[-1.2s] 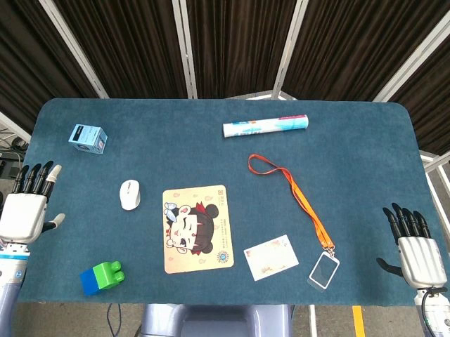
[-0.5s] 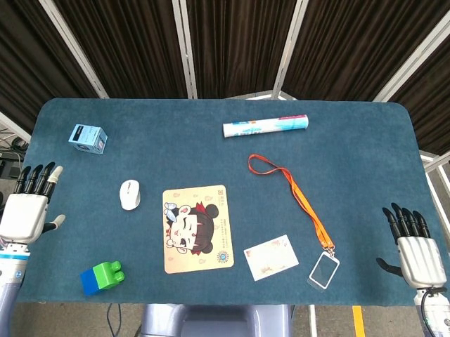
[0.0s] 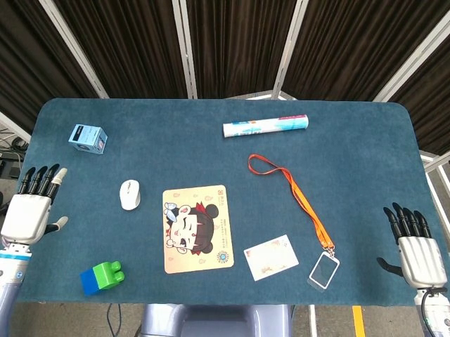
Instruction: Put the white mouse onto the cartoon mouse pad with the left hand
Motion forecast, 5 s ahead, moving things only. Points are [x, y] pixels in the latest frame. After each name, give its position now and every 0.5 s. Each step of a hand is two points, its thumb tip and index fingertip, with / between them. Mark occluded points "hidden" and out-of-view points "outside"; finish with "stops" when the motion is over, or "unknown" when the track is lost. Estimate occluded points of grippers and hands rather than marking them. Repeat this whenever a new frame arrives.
white computer mouse: [130, 194] [130, 194] [130, 194] [130, 194] [130, 194] [130, 194] [131, 195] [132, 194] [153, 197] [185, 212] [199, 224]
left robot hand: [66, 218]/[65, 170] [77, 210]/[93, 166] [82, 202]/[107, 170] [98, 200]/[128, 171] [111, 200]/[139, 176] [118, 201]/[143, 183] [121, 201]/[146, 186] [123, 201]/[148, 187] [144, 205]/[168, 192] [175, 220]/[201, 211] [190, 231]/[215, 225]

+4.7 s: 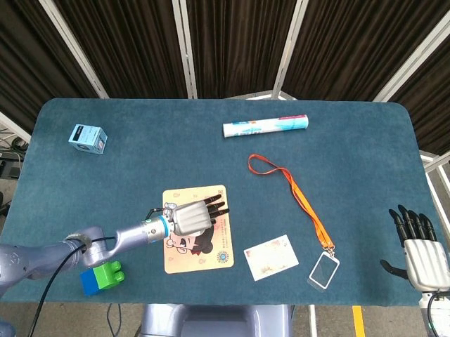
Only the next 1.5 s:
left robot hand: [188, 228]/[214, 222] [191, 233]/[215, 227] [187, 231]/[226, 212] [172, 218]/[207, 190]

